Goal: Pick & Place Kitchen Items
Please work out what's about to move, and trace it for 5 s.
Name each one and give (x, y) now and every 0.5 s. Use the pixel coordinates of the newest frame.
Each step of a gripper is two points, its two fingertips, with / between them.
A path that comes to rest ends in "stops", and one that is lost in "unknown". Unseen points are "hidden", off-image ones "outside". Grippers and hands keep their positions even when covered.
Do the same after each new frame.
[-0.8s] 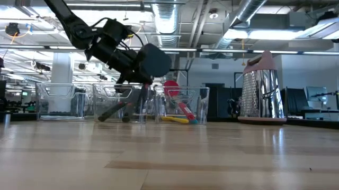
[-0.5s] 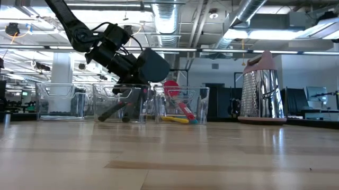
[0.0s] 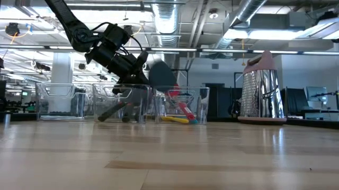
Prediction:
robot's left gripper: (149, 88)/(151, 86) (142, 77)/(148, 69) (138, 11)/(138, 6) outside outside outside outside outside outside outside outside
robot's right gripper: outside outside outside outside outside outside outside outside outside outside (270, 28)/(270, 28)

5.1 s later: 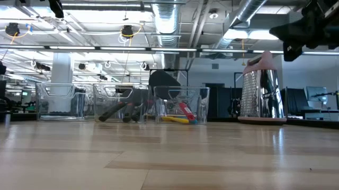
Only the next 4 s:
robot's left gripper: outside outside (80, 3)/(80, 3) (88, 37)/(88, 37) (90, 46)/(90, 46) (92, 53)/(92, 53) (92, 54)/(92, 54) (93, 53)/(93, 53) (93, 52)/(93, 52)
robot's right gripper: (270, 31)/(270, 31) (268, 40)/(268, 40) (267, 44)/(267, 44) (268, 57)/(268, 57) stops

